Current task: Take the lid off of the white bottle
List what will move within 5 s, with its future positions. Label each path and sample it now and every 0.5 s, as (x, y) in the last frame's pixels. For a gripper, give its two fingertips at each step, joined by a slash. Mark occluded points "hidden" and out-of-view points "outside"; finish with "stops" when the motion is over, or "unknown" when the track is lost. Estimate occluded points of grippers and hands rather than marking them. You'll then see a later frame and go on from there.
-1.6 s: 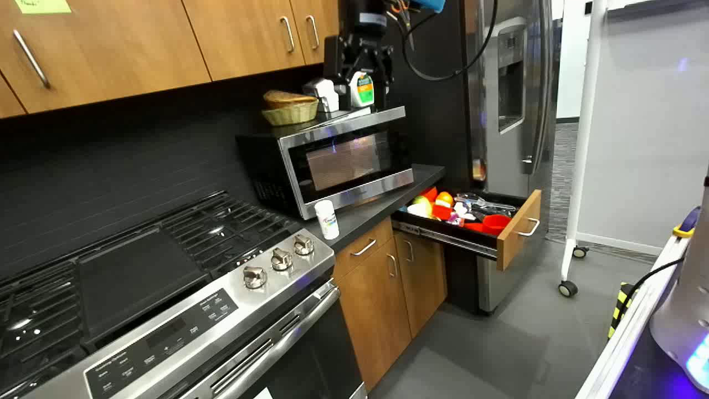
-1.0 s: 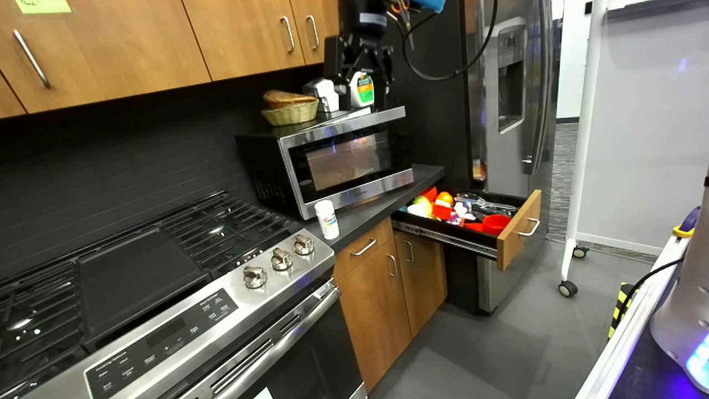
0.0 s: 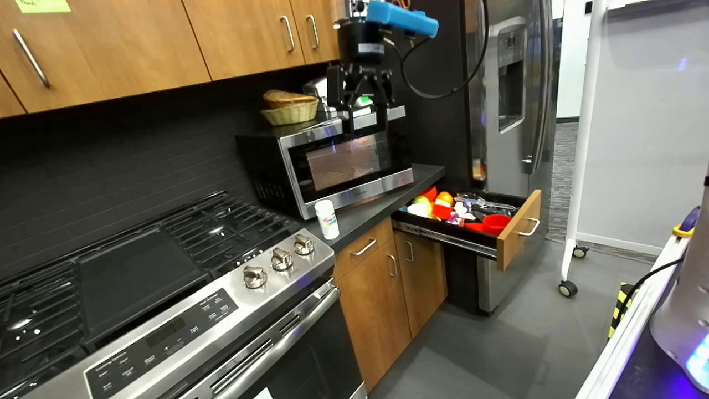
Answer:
gripper: (381, 131)/(351, 136) (383, 153)/(355, 161) (382, 162)/(357, 173) (373, 172)/(349, 184) (365, 180)/(341, 192) (360, 177)/(339, 190) (357, 175)/(336, 187) (343, 197)/(321, 210) stops

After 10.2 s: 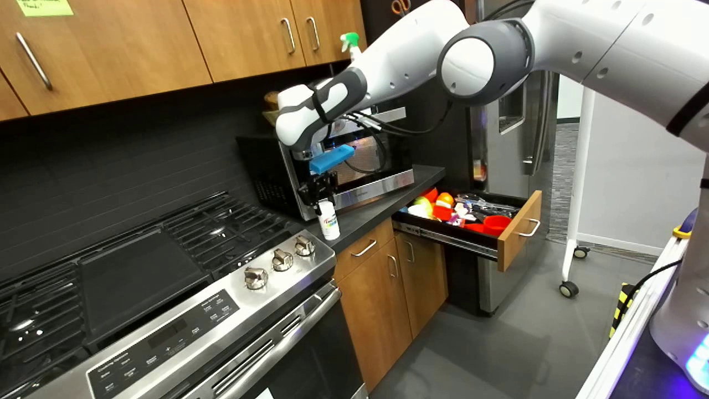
white bottle cap: (325, 206) (323, 205) (319, 203) (316, 201) (311, 201) (307, 202) (303, 205) (298, 208) (294, 212) (291, 215) (289, 218)
gripper: (331, 204)/(319, 212) (330, 203)/(318, 212) (325, 199)/(313, 208) (322, 198)/(310, 206) (319, 197)/(306, 205) (314, 198)/(301, 207) (310, 201)/(298, 210) (305, 205)/(292, 214) (300, 209)/(287, 218) (300, 212)/(287, 222) (298, 216)/(285, 226)

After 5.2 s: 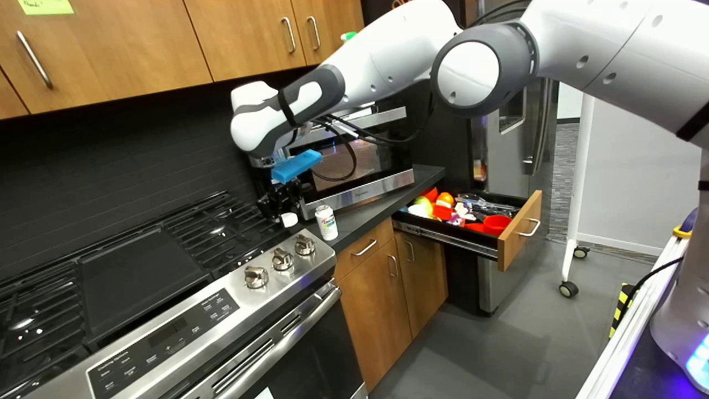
white bottle cap: (288, 219) (286, 218) (284, 219) (282, 226) (280, 234) (278, 242) stops
gripper: (296, 216)/(283, 226) (293, 214)/(280, 223) (293, 216)/(280, 226) (289, 214)/(276, 224) (291, 212)/(274, 224) (290, 204)/(268, 220) (291, 202)/(269, 217) (297, 198)/(275, 213) (306, 175)/(283, 188) (318, 181)/(293, 194) (335, 183)/(309, 196)

